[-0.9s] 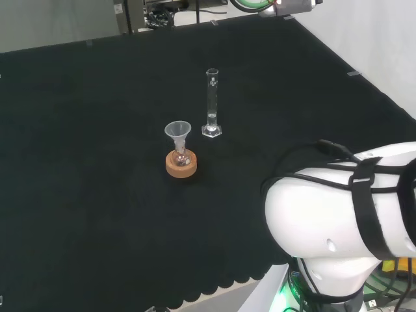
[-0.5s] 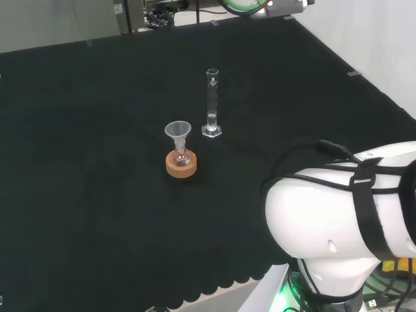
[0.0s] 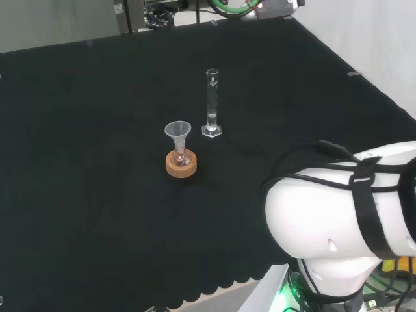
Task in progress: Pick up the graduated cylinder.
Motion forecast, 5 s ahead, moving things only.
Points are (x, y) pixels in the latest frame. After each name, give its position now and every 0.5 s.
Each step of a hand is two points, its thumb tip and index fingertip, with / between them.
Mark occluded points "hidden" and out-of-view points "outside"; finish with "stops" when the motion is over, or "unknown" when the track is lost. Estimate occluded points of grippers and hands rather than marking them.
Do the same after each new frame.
white and black robot hand: outside outside outside outside (212, 69)/(217, 40) (218, 75)/(224, 43) (231, 59)/(237, 21) (236, 51)/(242, 15) (226, 87)/(228, 56) (218, 99)/(220, 70) (212, 103)/(214, 75)

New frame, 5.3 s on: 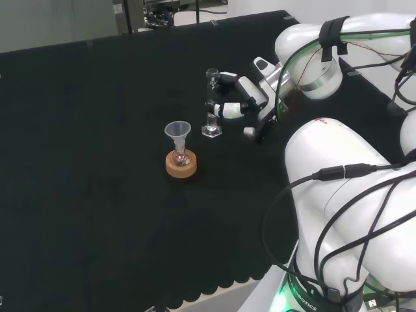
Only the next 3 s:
clear glass graduated cylinder: (212, 104) (212, 104) (212, 104) (213, 104) (215, 102) (219, 97) (220, 91)
white and black robot hand: (208, 105)/(210, 77) (207, 107)/(207, 82) (205, 109)/(204, 85) (205, 108)/(205, 89) (206, 106)/(208, 95) (209, 100)/(211, 89) (211, 92)/(213, 82)

